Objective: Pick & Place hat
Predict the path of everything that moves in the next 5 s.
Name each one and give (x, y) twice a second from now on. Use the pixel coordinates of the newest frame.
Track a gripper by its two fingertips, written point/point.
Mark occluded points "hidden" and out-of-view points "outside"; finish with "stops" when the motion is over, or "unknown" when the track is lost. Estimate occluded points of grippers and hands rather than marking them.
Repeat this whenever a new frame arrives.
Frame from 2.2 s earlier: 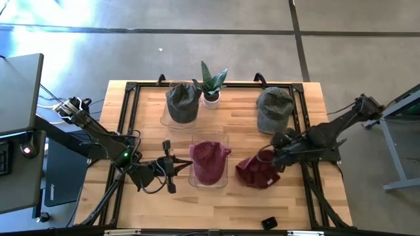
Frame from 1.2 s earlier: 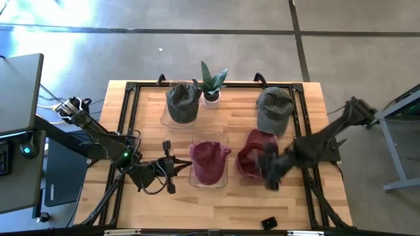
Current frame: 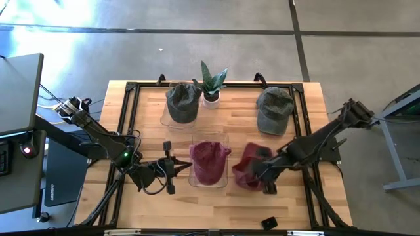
maroon baseball cap: (253, 167) (264, 151) (263, 151) (263, 151) (262, 152) (262, 151) (262, 151) (262, 151) (260, 153) (256, 157) (253, 161)
robot's left gripper: (192, 164)/(192, 164) (192, 164)/(192, 164) (192, 164)/(192, 164) (192, 165)/(192, 165) (192, 166)/(192, 166) (192, 166)/(192, 166) (192, 166)/(192, 166) (192, 166)/(192, 166) (192, 166)/(192, 166) (193, 170)/(193, 170) (214, 193)/(214, 194)
robot's right gripper: (252, 179)/(252, 178) (260, 151)/(261, 148) (264, 149)/(268, 141) (269, 151)/(274, 143) (256, 164)/(258, 156) (262, 174)/(262, 173) (263, 149)/(263, 149) (262, 174)/(263, 170) (264, 171)/(264, 164) (261, 173)/(261, 172) (258, 172)/(258, 172)

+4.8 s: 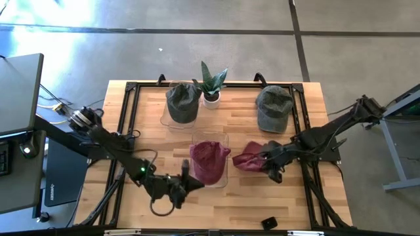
maroon baseball cap: (253, 159) (252, 165) (252, 167) (251, 174) (248, 180) (246, 170) (245, 166) (244, 162) (243, 163) (243, 169) (243, 176)
maroon baseball cap: (209, 162) (209, 162) (210, 158) (212, 159) (216, 162) (214, 157) (214, 155) (214, 153) stops
clear plastic container: (209, 160) (209, 160) (209, 155) (212, 155) (217, 156) (214, 152) (214, 150) stops
robot's left gripper: (205, 186)/(205, 186) (234, 183)/(231, 189) (245, 173)/(243, 179) (242, 183)/(242, 184) (240, 187)/(240, 187) (239, 158)/(239, 158) (238, 159)/(238, 159) (238, 162)/(238, 162) (234, 188)/(234, 188) (233, 193)/(226, 200) (238, 193)/(234, 203)
robot's right gripper: (260, 170)/(260, 170) (257, 175)/(257, 175) (254, 176)/(254, 176) (253, 175)/(252, 173) (256, 176)/(255, 170) (258, 168)/(258, 165) (254, 181)/(254, 178) (243, 177)/(246, 167) (250, 180)/(249, 179) (250, 193)/(250, 193) (250, 196)/(250, 195)

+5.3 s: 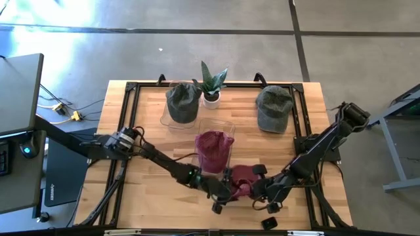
maroon baseball cap: (243, 180) (237, 195) (231, 209) (222, 164) (220, 159) (218, 154) (216, 153) stops
robot's left gripper: (241, 192)/(238, 201) (229, 214)/(228, 214) (229, 208)/(229, 208) (216, 168)/(216, 168) (212, 156)/(212, 156) (209, 144)/(209, 144) (209, 133)/(209, 137) (195, 142)/(195, 147) (199, 139)/(199, 139) (199, 144)/(199, 144) (203, 137)/(203, 137)
robot's right gripper: (250, 196)/(250, 196) (246, 194)/(245, 191) (251, 197)/(249, 186) (250, 193)/(249, 182) (249, 191)/(248, 181) (249, 192)/(248, 181) (246, 192)/(246, 181) (227, 173)/(228, 166) (223, 138)/(223, 138) (230, 162)/(230, 162) (229, 140)/(229, 140)

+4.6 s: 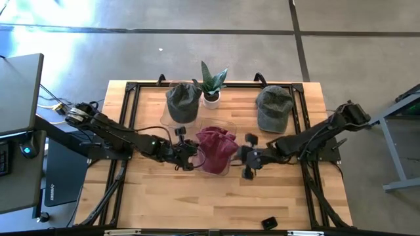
grey baseball cap: (274, 109) (274, 109) (274, 109) (274, 109) (274, 109) (274, 109) (274, 104) (273, 104) (246, 106) (233, 115) (210, 165)
robot's left gripper: (199, 144)/(199, 144) (202, 138)/(202, 138) (197, 146)/(197, 147) (181, 164)/(181, 165) (177, 159)/(177, 159) (177, 159)/(177, 159) (177, 159)/(177, 159) (177, 159)/(177, 159) (178, 158)/(178, 158) (180, 162)/(180, 162) (170, 177)/(170, 178)
robot's right gripper: (233, 158)/(233, 158) (229, 142)/(229, 142) (237, 148)/(237, 148) (258, 149)/(259, 146) (262, 145)/(265, 136) (263, 134)/(266, 126) (268, 124)/(270, 117) (271, 118)/(271, 117) (260, 121)/(260, 121) (257, 119)/(257, 118) (242, 168)/(242, 168)

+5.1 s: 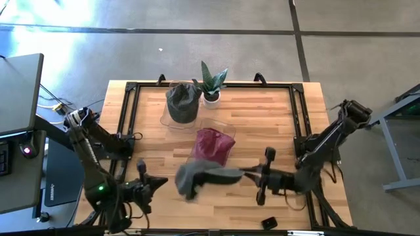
grey baseball cap: (205, 177) (199, 184) (199, 188) (202, 183) (204, 177) (205, 179) (204, 179) (205, 180) (205, 178) (205, 176) (209, 176)
robot's left gripper: (168, 180)/(168, 180) (162, 181)/(162, 182) (178, 198)/(178, 198) (192, 187)/(192, 187) (187, 157)/(187, 157) (179, 183)/(179, 183) (169, 179)/(169, 181) (181, 154)/(188, 170) (177, 144)/(186, 157) (183, 144)/(189, 155) (178, 163)/(178, 174)
robot's right gripper: (239, 170)/(239, 170) (234, 170)/(234, 170) (234, 170)/(234, 169) (231, 171)/(231, 170) (234, 175)/(234, 174) (234, 173)/(234, 172) (233, 172)/(233, 171) (233, 173)/(233, 173) (232, 175)/(232, 174) (232, 175)/(232, 175) (233, 166)/(233, 166)

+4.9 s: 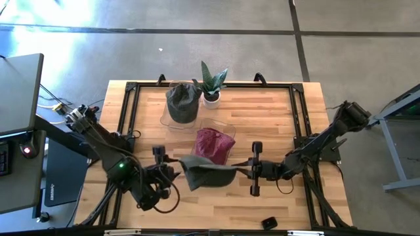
grey baseball cap: (207, 173) (217, 187) (219, 189) (219, 188) (221, 195) (206, 223) (202, 139) (193, 98) (185, 100) (185, 104) (184, 104)
robot's left gripper: (180, 160)/(181, 171) (182, 192)/(176, 196) (195, 189)/(190, 184) (202, 173)/(198, 170) (206, 194)/(206, 194) (204, 212)/(204, 212) (200, 124)/(200, 125) (194, 85)/(194, 85) (177, 93)/(177, 93) (177, 104)/(177, 104) (181, 103)/(181, 103)
robot's right gripper: (232, 167)/(232, 167) (242, 174)/(242, 174) (242, 176)/(242, 175) (242, 176)/(242, 176) (242, 178)/(242, 177) (239, 174)/(239, 164) stops

